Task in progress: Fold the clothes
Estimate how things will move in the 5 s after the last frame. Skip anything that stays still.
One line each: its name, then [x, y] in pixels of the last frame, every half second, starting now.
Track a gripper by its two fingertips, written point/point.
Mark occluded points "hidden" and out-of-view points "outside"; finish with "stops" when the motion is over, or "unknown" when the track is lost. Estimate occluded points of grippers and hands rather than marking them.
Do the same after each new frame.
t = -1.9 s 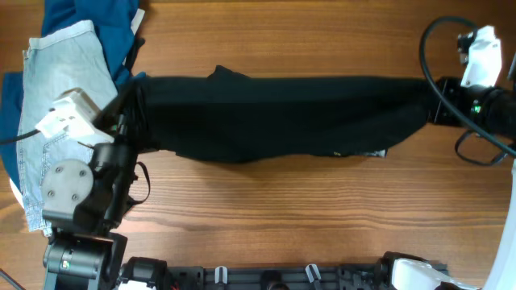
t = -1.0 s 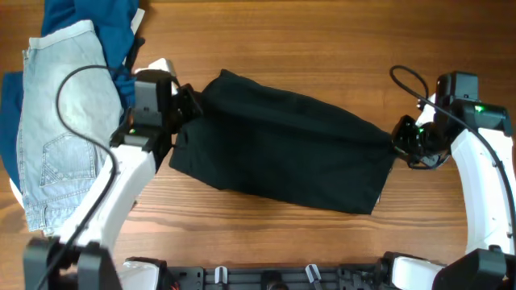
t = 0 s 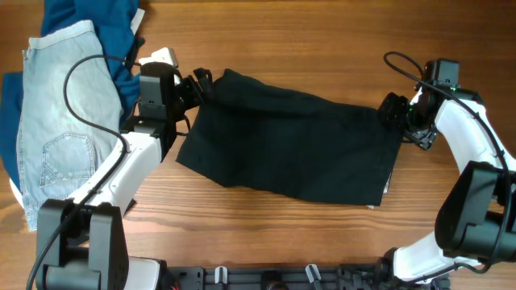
black shorts: [289, 143] [289, 143] [289, 143] [289, 143] [289, 143] [289, 143] [288, 141] [296, 130] stops
robot's left gripper: [177, 85]/[210, 74] [205, 95]/[230, 99] [234, 117]/[235, 118] [236, 87]/[242, 90] [203, 97]/[236, 100] [169, 108]/[204, 103] [170, 116]/[204, 111] [174, 118]/[207, 113] [179, 125]/[212, 119] [205, 108]/[222, 112] [222, 127]/[222, 127]
robot's right gripper: [378, 116]/[409, 136] [365, 82]/[400, 91] [366, 81]/[397, 95] [359, 85]/[389, 98] [349, 110]/[381, 120] [351, 150]/[386, 164] [352, 126]/[387, 137] [350, 92]/[384, 98] [346, 65]/[381, 68] [360, 72]/[398, 83] [399, 75]/[420, 84]

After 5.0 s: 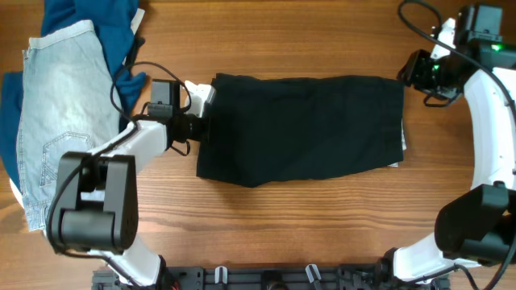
robot's left gripper: [222, 127]/[222, 127] [223, 129]/[223, 129] [223, 129]/[223, 129] [223, 129]/[223, 129] [223, 129]/[224, 130] [223, 130]/[224, 130] [233, 133]/[233, 133] stops
robot's right gripper: [399, 75]/[420, 84] [385, 96]/[409, 103] [383, 119]/[413, 130] [375, 120]/[401, 134] [368, 122]/[392, 136] [382, 131]/[383, 131] [373, 97]/[373, 97] [316, 95]/[316, 95] [377, 104]/[391, 110] [393, 115]/[428, 132] [383, 130]/[417, 145]

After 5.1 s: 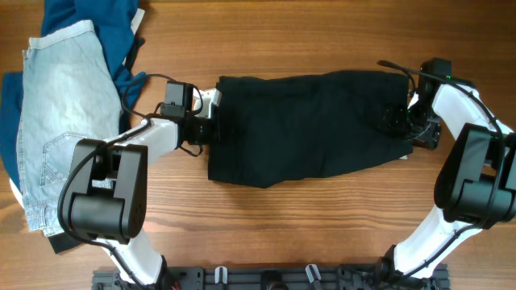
black shorts: [306, 126] [302, 125] [301, 124] [293, 124] [275, 124] [266, 128] [262, 133] [254, 135] [253, 135] [255, 135] [298, 127]
robot's left gripper: [233, 132]/[233, 132] [233, 132]/[233, 132] [232, 133]/[233, 133] [232, 133]/[232, 133] [232, 133]/[232, 133] [232, 132]/[232, 132] [232, 132]/[232, 132] [196, 138]/[223, 131] [165, 111]/[198, 104] [156, 111]/[189, 102] [154, 111]/[188, 101]
robot's right gripper: [383, 130]/[416, 143] [378, 126]/[387, 129] [371, 123]/[372, 123] [391, 102]/[392, 102] [309, 93]/[310, 93] [273, 104]/[274, 104] [231, 114]/[260, 108] [251, 105]/[282, 103] [260, 123]/[285, 117] [265, 152]/[288, 145] [316, 130]/[349, 129]

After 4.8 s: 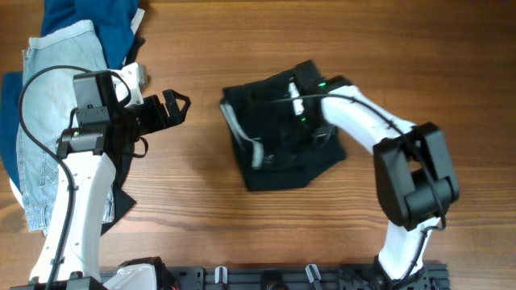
black shorts: [282, 129] [322, 123] [322, 123] [322, 123] [348, 112] [377, 95] [402, 76] [426, 57] [431, 54] stops
robot's right gripper: [287, 140]/[319, 134] [309, 101]/[344, 99] [270, 112]/[298, 107] [278, 117]/[293, 115] [292, 109]/[293, 109] [386, 68]/[387, 69] [401, 47]/[403, 47] [398, 42]/[400, 42] [368, 41]/[402, 41] outside [394, 2]/[433, 11]

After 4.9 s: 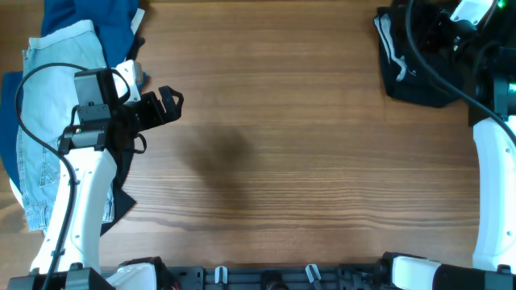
robot's left gripper: [147, 108]/[182, 98] [147, 108]/[182, 98] [147, 108]/[182, 98] [147, 108]/[182, 98] [147, 108]/[182, 98] [147, 108]/[182, 98] [147, 109]/[182, 99] [111, 109]/[156, 104] [123, 142]/[165, 139] [120, 146]/[164, 145] [128, 155]/[169, 153]
robot's right gripper: [394, 2]/[434, 10] [387, 22]/[425, 33] [385, 63]/[439, 52] [366, 140]/[412, 130] [359, 153]/[402, 144] stops

